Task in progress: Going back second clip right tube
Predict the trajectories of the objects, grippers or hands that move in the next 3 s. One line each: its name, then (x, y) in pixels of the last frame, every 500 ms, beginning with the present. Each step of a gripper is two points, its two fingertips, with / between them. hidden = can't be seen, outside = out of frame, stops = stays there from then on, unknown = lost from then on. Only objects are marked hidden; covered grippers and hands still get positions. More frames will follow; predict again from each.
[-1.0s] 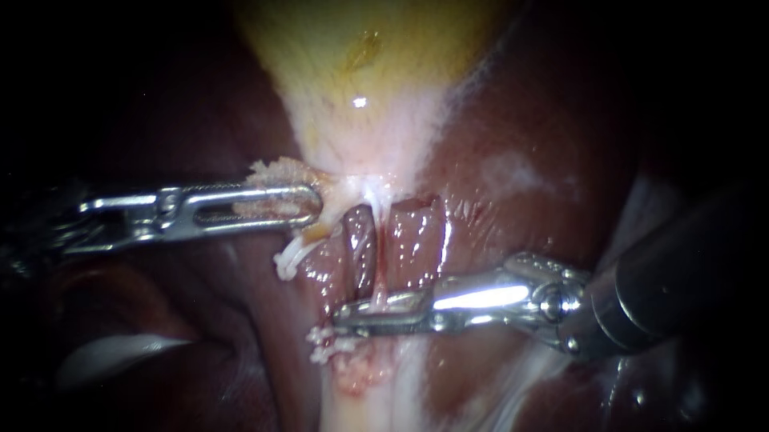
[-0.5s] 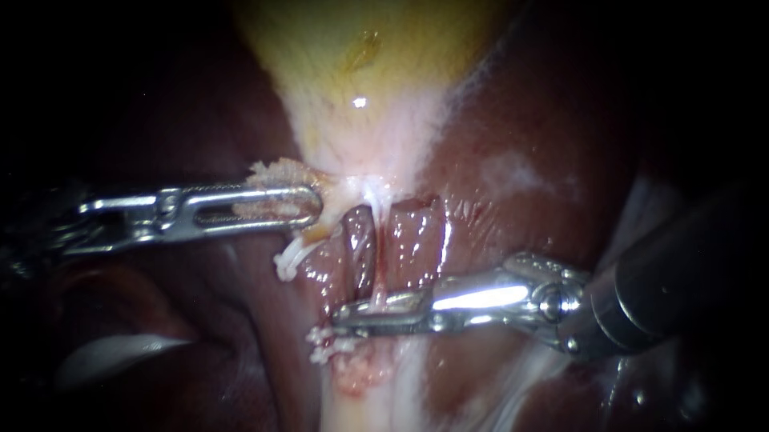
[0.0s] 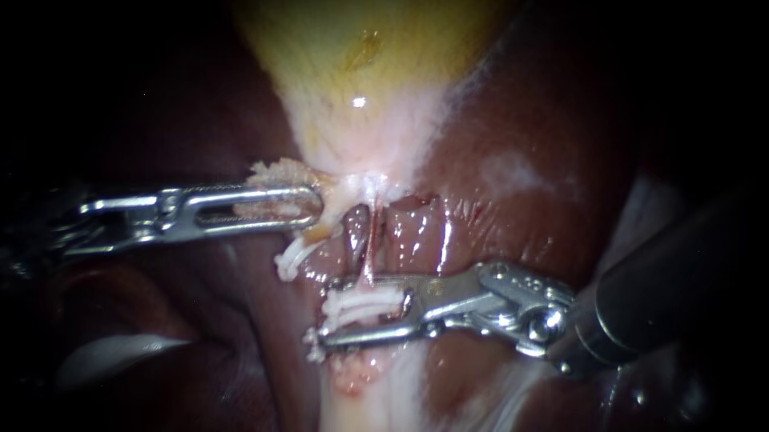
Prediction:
white surgical clip: (364, 298) (374, 293) (395, 289) (399, 288) (391, 290) stops
white surgical clip: (362, 313) (370, 310) (392, 304) (397, 303) (389, 306) stops
thin red tube: (371, 253) (379, 252) (391, 250) stops
left gripper: (323, 208)/(320, 198) (322, 208)/(318, 198) (321, 208)/(318, 198) (321, 208)/(318, 199) (322, 209)/(318, 200) (334, 211)/(330, 202) (351, 214)/(347, 204)
right gripper: (328, 286)/(318, 342) (334, 280)/(324, 337) (365, 265)/(361, 327) (400, 245)/(400, 312) (438, 223)/(440, 294) (464, 209)/(467, 283) (469, 209)/(472, 283)

